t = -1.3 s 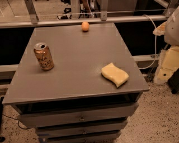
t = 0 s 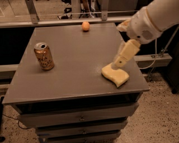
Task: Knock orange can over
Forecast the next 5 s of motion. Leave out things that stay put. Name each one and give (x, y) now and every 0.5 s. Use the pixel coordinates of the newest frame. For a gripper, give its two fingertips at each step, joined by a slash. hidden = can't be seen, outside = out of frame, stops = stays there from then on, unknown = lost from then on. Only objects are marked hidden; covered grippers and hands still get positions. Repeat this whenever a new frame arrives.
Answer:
orange soda can: (44, 57) (44, 57) (44, 57) (44, 57) (44, 57) (44, 57) (44, 57) (44, 57) (50, 54) (61, 45) (69, 38)
robot gripper: (115, 67)/(118, 28) (92, 62)/(99, 24) (78, 61)/(88, 25) (67, 62)/(80, 29) (56, 63)/(72, 33) (45, 64)/(61, 35) (38, 64)/(52, 39) (35, 62)/(46, 44) (44, 55)/(50, 45) (56, 48)/(61, 38) (65, 41)/(69, 32)

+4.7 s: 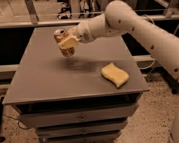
orange soda can: (65, 43) (69, 38) (68, 45) (66, 53) (63, 58) (61, 61) (60, 62) stops
robot gripper: (60, 46)/(64, 35) (65, 42)/(68, 32) (65, 50)/(66, 39) (65, 59)/(63, 47) (63, 65)/(59, 53) (62, 68)/(57, 56) (63, 71)/(54, 57) (66, 74)/(51, 56) (68, 74)/(51, 54) (77, 71)/(66, 45) (86, 68)/(81, 37)

